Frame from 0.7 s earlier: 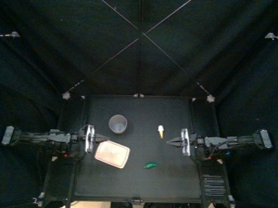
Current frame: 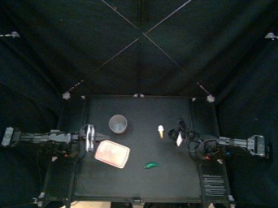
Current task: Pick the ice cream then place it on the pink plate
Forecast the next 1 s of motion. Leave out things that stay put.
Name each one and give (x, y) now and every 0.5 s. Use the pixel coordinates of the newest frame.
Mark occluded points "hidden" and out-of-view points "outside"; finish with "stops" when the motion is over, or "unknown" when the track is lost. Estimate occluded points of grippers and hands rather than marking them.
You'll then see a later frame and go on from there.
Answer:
robot's right gripper: (169, 134) (165, 129) (161, 130)

